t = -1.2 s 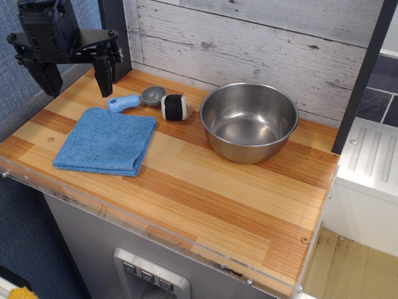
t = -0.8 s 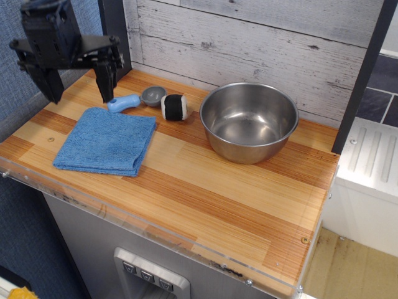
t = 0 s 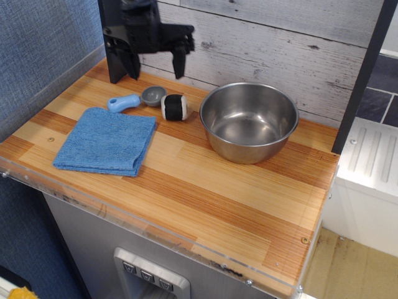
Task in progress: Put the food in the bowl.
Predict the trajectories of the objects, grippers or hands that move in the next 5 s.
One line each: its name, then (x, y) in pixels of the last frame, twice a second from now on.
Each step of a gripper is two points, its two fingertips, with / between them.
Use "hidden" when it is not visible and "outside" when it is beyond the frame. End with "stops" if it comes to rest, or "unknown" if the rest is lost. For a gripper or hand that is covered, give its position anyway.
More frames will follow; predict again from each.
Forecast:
black and white sushi roll: (175, 107) (176, 106) (177, 105) (174, 102) (171, 78) (194, 56) (228, 58) (239, 86) (241, 106) (243, 119) (244, 131)
black robot gripper: (135, 78)/(178, 78) (146, 95)/(188, 95) (157, 111)/(197, 112) (159, 107)/(188, 107) (157, 84)/(184, 83) (179, 61)/(208, 62) (213, 62)/(243, 66) (224, 89)/(255, 95) (224, 108)/(258, 116) (221, 119)/(259, 128) (219, 130)/(261, 140)

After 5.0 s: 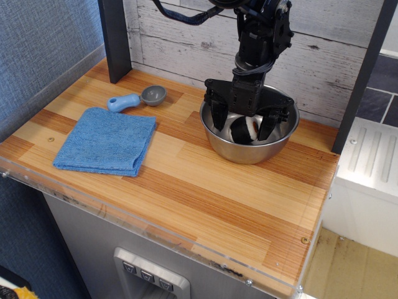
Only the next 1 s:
black robot gripper: (219, 130)/(261, 140) (219, 110)/(264, 120) (220, 98)/(266, 108)

